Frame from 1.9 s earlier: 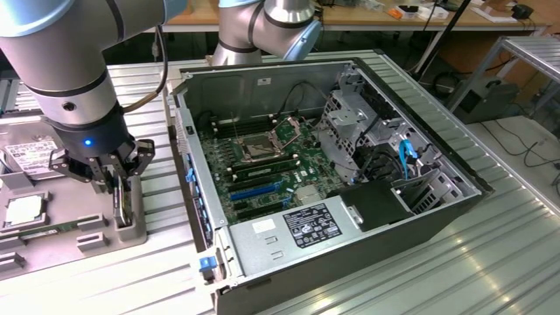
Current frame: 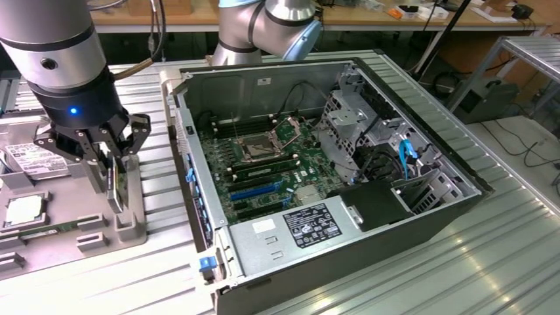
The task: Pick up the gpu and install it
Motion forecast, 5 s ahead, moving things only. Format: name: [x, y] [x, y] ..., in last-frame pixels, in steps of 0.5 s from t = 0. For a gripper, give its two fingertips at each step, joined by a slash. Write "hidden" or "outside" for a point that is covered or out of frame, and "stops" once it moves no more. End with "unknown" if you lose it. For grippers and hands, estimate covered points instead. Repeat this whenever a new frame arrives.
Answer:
graphics card with black heatsink: [115, 178] [115, 178] [115, 177] [115, 175] [113, 171] [111, 165] [108, 160] [107, 155] [105, 149] [102, 143] [100, 138]
black two-finger gripper: [107, 173]/[122, 171] [107, 173]/[122, 171] [106, 173]/[121, 170] [105, 171]/[121, 168] [103, 166]/[119, 163] [101, 160]/[117, 157] [98, 154]/[115, 152] [95, 149]/[113, 146] [92, 143]/[111, 140] [90, 137]/[108, 134] [87, 131]/[106, 128]

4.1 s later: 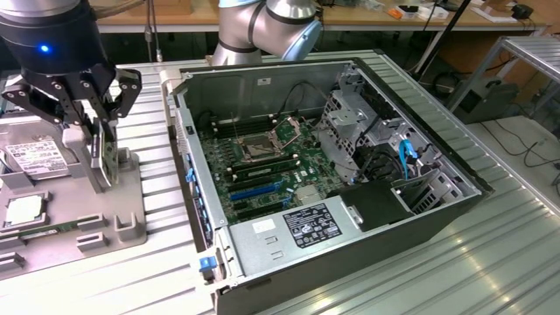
graphics card with black heatsink: [104, 148] [102, 142] [100, 137] [97, 131] [95, 127] [95, 127] [102, 127] [109, 127] [114, 124] [115, 122] [124, 119]
black two-finger gripper: [92, 142]/[110, 139] [89, 136]/[108, 133] [86, 129]/[106, 127] [84, 123]/[103, 120] [82, 119]/[101, 116] [82, 119]/[101, 116] [88, 118]/[108, 116] [95, 117]/[115, 115] [101, 115]/[120, 113] [102, 113]/[122, 110] [112, 111]/[131, 109]

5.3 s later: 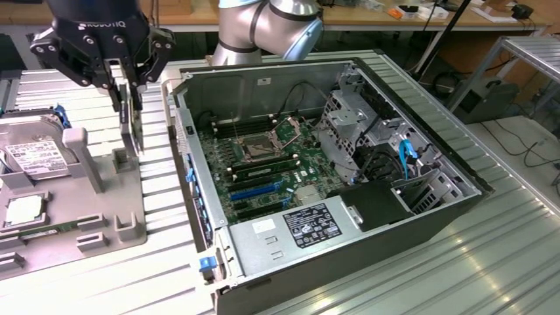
graphics card with black heatsink: [130, 117] [137, 114] [147, 112] [158, 109] [166, 108] [174, 106] [182, 105] [190, 104] [201, 103] [213, 101] [222, 100]
black two-finger gripper: [118, 110]/[136, 108] [126, 108]/[144, 106] [136, 107]/[154, 105] [147, 105]/[165, 103] [156, 104]/[173, 102] [164, 103]/[181, 101] [173, 102]/[190, 100] [181, 101]/[198, 99] [192, 100]/[208, 98] [204, 99]/[220, 97] [213, 98]/[229, 96]

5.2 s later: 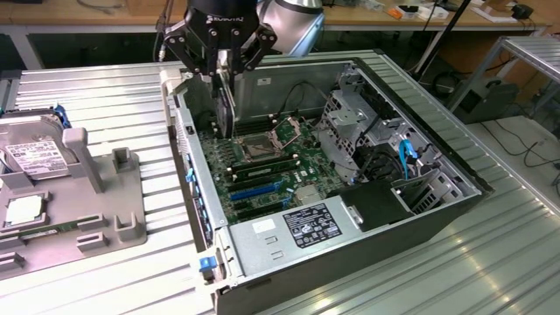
graphics card with black heatsink: [226, 100] [240, 99] [253, 97] [265, 96] [273, 95] [282, 95] [286, 94] [290, 93] stops
black two-finger gripper: [217, 97]/[233, 95] [231, 96]/[246, 94] [245, 95]/[259, 93] [257, 94]/[271, 92] [266, 93]/[280, 91] [276, 92]/[289, 90] [281, 92]/[294, 90] [285, 91]/[298, 90] stops

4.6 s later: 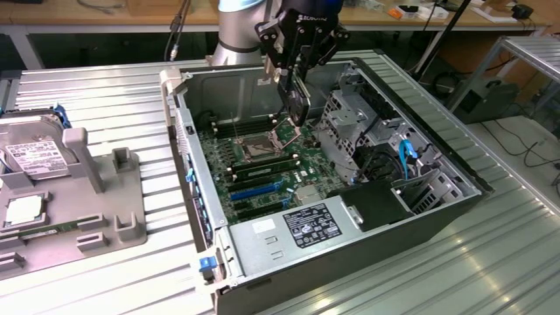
graphics card with black heatsink: [292, 93] [292, 93] [292, 92] [290, 91] [289, 90] [287, 89] [283, 88] [279, 88] [277, 88] stops

